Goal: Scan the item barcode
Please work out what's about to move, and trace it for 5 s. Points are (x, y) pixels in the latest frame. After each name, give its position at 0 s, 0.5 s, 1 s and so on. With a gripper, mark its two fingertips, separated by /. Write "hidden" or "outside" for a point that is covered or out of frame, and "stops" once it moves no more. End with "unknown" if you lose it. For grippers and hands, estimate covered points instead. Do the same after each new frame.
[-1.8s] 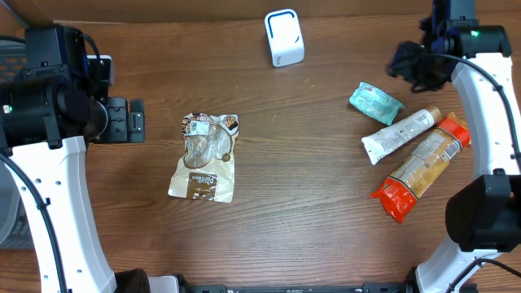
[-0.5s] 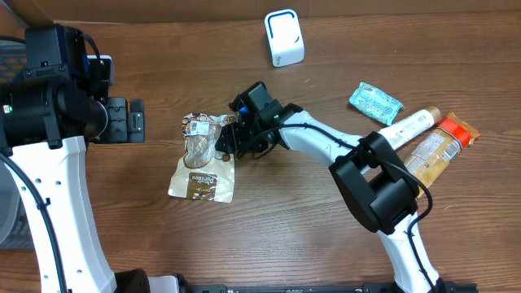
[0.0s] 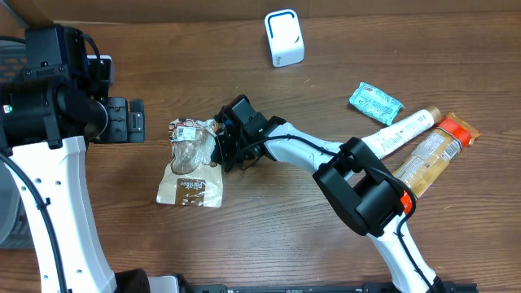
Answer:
beige and brown snack pouch: (192, 163) (229, 163) (263, 160) (255, 160) (262, 159) (262, 159) (243, 169) (253, 170) (306, 172) (331, 168) (344, 167)
robot's right gripper: (215, 159)/(215, 159) (253, 156)/(253, 156) (281, 149)/(281, 149) (266, 150)/(266, 150) (286, 145)/(296, 145) (273, 143)/(285, 144) (252, 159)/(254, 160) (261, 161)/(261, 161) (320, 149)/(320, 149) (348, 143)/(348, 143) (323, 158)/(335, 153)

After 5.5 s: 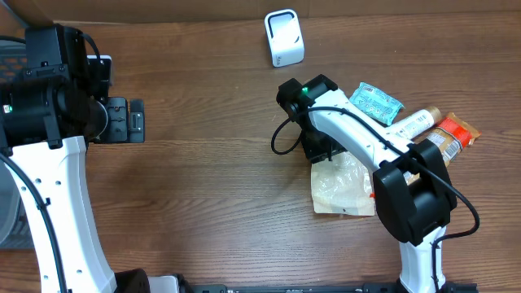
beige and brown snack pouch: (339, 171) (339, 171) (339, 171) (339, 171) (340, 170) (340, 164) (320, 151) (286, 125) (282, 112) (299, 72) hidden
robot's right gripper: (326, 159)/(345, 151) (301, 166)/(327, 152) (284, 183)/(309, 156) (295, 182)/(317, 157) (335, 170)/(354, 155) (349, 166)/(350, 165) (317, 152)/(318, 152) (281, 122)/(281, 122) (279, 103)/(279, 103) (296, 73)/(296, 73) (302, 7)/(302, 7)

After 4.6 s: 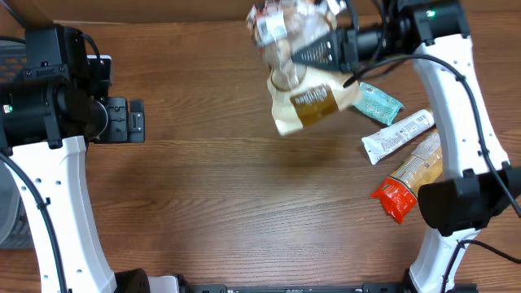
beige and brown snack pouch: (302, 64) hidden hidden (312, 45) (313, 46) hidden hidden (418, 67) (418, 116) (406, 128) (406, 124)
robot's right gripper: (293, 56)/(293, 56) (310, 6)/(310, 6) (299, 21)/(299, 21) (304, 31)/(304, 31) (305, 35)/(305, 35) (299, 29)/(299, 29) (335, 39)/(336, 39) (415, 60)/(415, 60) (419, 116)/(420, 117) (404, 119)/(431, 139) (441, 104)/(482, 121)

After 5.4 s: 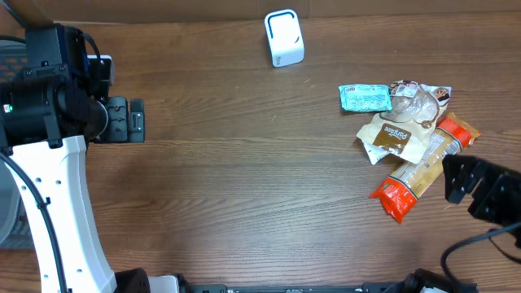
robot's left gripper: (81, 127)/(138, 125) (81, 127)/(137, 125) (81, 127)/(137, 125) (82, 127)/(138, 125) (81, 127)/(138, 125) (81, 127)/(138, 125) (81, 127)/(137, 125) (81, 127)/(137, 125) (81, 127)/(138, 125) (82, 163)/(140, 160) (111, 127)/(165, 126)
robot's right gripper: (446, 158)/(498, 172) (448, 160)/(502, 174) (445, 155)/(499, 166) (428, 140)/(487, 134) (396, 150)/(443, 143) (391, 160)/(435, 158) (387, 164)/(428, 163) stops

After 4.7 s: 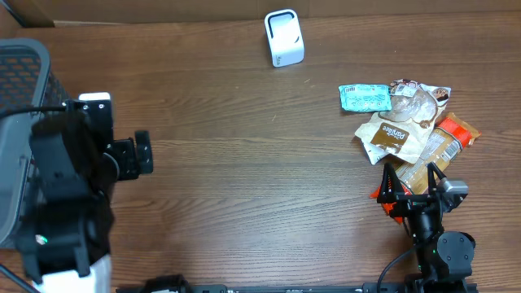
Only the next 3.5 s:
robot's left gripper: (81, 142)/(139, 137) (130, 150)/(179, 150) (144, 174)/(188, 174) stops

